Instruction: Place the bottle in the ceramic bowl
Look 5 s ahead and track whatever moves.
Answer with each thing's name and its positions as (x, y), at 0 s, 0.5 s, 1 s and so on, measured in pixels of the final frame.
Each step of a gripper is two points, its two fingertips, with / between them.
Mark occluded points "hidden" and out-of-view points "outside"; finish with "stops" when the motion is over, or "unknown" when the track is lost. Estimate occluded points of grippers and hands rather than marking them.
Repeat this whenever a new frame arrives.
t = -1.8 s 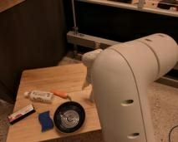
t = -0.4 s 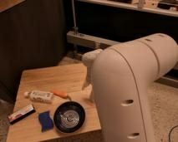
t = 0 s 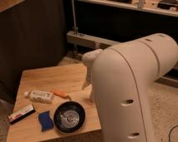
robot's right gripper: (84, 88)/(102, 90) (84, 88)/(102, 89) (82, 78)/(100, 76) (70, 79)/(85, 70) (66, 83)/(77, 70) (67, 85)/(72, 70) (69, 90)/(62, 74) (70, 91)/(57, 79) (70, 91)/(55, 78) (65, 89)/(44, 81) (58, 86)/(36, 83)

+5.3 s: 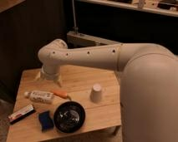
robot's right gripper: (59, 85)/(36, 82) (58, 82)/(36, 81) (53, 80)/(33, 85) (49, 83)/(28, 90) (48, 83)/(28, 91) (48, 87)/(30, 95) (47, 89)/(30, 97) (48, 91)/(30, 99) (49, 91)/(32, 99) (49, 92)/(32, 100) (50, 93)/(33, 101)

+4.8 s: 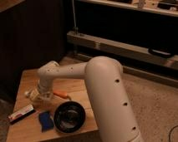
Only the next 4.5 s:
small white plastic bottle: (40, 96) (40, 96) (40, 96) (41, 96) (41, 97) (41, 97) (44, 95) (49, 93) (59, 104) (65, 111)
robot's right gripper: (50, 93)/(33, 100) (51, 93)/(34, 101) (50, 94)/(35, 102) (48, 95)/(36, 101) (48, 95)/(36, 102) (48, 96)/(37, 102) (45, 95)/(43, 96) (50, 94)/(49, 94) (60, 104)/(59, 104) (71, 115)/(63, 120)

